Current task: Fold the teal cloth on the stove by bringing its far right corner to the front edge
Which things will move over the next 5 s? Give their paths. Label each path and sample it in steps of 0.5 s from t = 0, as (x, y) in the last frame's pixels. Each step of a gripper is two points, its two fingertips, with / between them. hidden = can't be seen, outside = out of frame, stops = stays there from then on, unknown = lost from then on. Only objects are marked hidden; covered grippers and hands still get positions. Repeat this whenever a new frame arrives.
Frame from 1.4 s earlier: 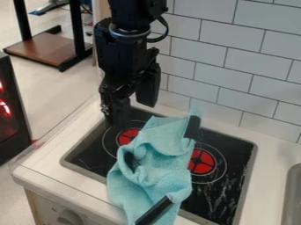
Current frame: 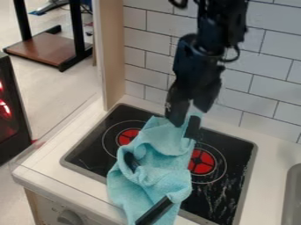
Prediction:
teal cloth: (152, 169) (152, 169) (153, 170) (157, 168) (161, 164) (162, 169) (163, 174) (161, 179) (159, 185) (158, 183) (152, 181)
black robot gripper: (177, 126)/(203, 112) (183, 135)/(203, 126) (188, 144)/(205, 137) (192, 142)/(200, 136) (196, 129)/(203, 124) (176, 139)/(183, 135) (155, 150)/(164, 146) (146, 176)/(155, 171) (143, 212)/(153, 206) (136, 206)/(158, 192) (129, 182)/(160, 162)

